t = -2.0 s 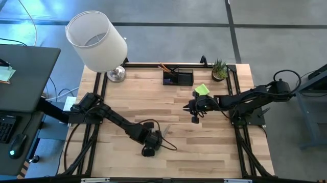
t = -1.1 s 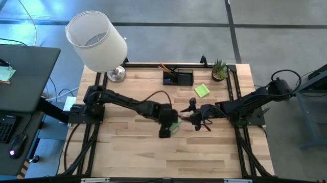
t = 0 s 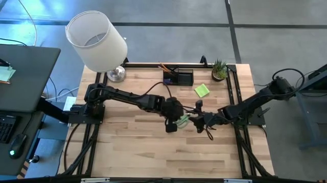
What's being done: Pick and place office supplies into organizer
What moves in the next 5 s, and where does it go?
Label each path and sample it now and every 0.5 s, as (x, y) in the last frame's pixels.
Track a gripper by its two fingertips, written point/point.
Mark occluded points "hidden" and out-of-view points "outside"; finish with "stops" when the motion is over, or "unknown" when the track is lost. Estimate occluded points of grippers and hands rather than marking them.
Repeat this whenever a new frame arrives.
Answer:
green-handled scissors: (183, 120) (185, 120) (185, 114) (184, 95) (180, 77) (176, 66) (172, 57) (170, 60) (168, 65) (167, 69) (168, 70)
robot's left gripper: (179, 119)/(179, 119) (180, 119)/(180, 119) (177, 107)/(177, 109) (169, 86)/(170, 91) (174, 86)/(174, 87) (169, 86)/(169, 86) (158, 85)/(158, 85) stops
robot's right gripper: (186, 117)/(186, 112) (185, 116)/(185, 116) (185, 113)/(185, 113) (179, 99)/(179, 98) (177, 74)/(177, 74) (168, 63)/(168, 62) (168, 59)/(168, 58) (167, 63)/(168, 63) (168, 67)/(168, 65) (173, 66)/(175, 63) (200, 79)/(202, 76)

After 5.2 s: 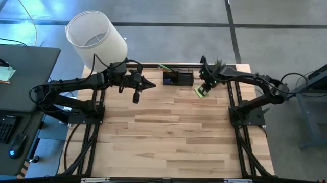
green sticky note pad: (202, 90) (202, 90) (202, 90) (202, 90) (200, 90) (196, 91) (192, 92) (190, 93) (190, 92) stops
robot's right gripper: (205, 87)/(207, 85) (205, 91)/(209, 88) (204, 91)/(209, 88) (204, 92)/(209, 89) (203, 95)/(207, 91) (199, 95)/(202, 92) (193, 98)/(194, 97) (193, 106)/(194, 105) (191, 98)/(192, 94) (192, 99)/(193, 93) (192, 94)/(193, 89)

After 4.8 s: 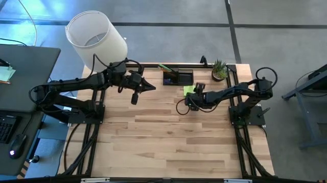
green sticky note pad: (190, 91) (188, 89) (186, 88) (185, 89) (185, 88) (183, 87) (184, 83) (184, 79) stops
robot's right gripper: (192, 95)/(194, 90) (190, 93)/(191, 89) (189, 90)/(189, 90) (187, 94)/(187, 93) (189, 95)/(189, 89) (187, 91)/(187, 87) (186, 89)/(186, 89) (190, 79)/(190, 79) (190, 76)/(190, 76) (188, 78)/(188, 76) (185, 83)/(185, 79)

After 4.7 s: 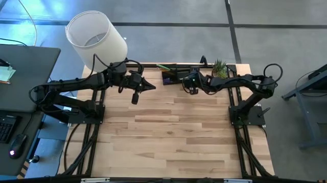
robot's right gripper: (188, 79)/(188, 76) (187, 84)/(187, 81) (183, 91)/(183, 88) (185, 90)/(185, 89) (185, 82)/(186, 81) (185, 84)/(186, 82) (186, 78)/(187, 77) (187, 80)/(188, 79) (186, 78)/(188, 76) (189, 71)/(191, 69) (186, 73)/(187, 72)

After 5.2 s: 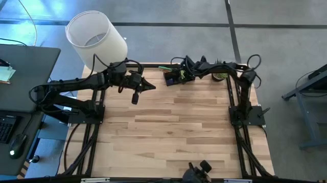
robot's left gripper: (156, 88)/(156, 88) (156, 88)/(156, 88) (156, 88)/(156, 88) (156, 89)/(156, 89) (155, 89)/(155, 89) (156, 86)/(156, 86) (158, 85)/(158, 85) (161, 84)/(161, 84) stops
robot's right gripper: (186, 75)/(187, 73) (185, 76)/(186, 75) (185, 75)/(186, 74) (185, 76)/(186, 74) (191, 86)/(192, 85) (179, 87)/(179, 86) (173, 83)/(173, 82) (171, 80)/(171, 80) (172, 78)/(172, 78) (171, 78)/(171, 78) (174, 76)/(174, 76)

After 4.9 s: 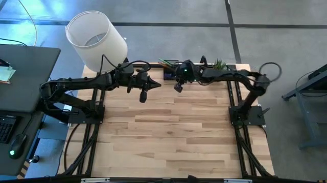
robot's left gripper: (161, 85)/(161, 85) (158, 90)/(158, 90) (155, 104)/(155, 104) (136, 100)/(136, 100) (125, 106)/(125, 106) (124, 107)/(124, 107) (127, 103)/(127, 103) stops
robot's right gripper: (173, 79)/(173, 79) (189, 80)/(189, 80) (201, 86)/(201, 86) (210, 90)/(210, 90) (209, 92)/(209, 92) (207, 94)/(207, 94) (206, 96)/(206, 96) (207, 92)/(207, 92) stops

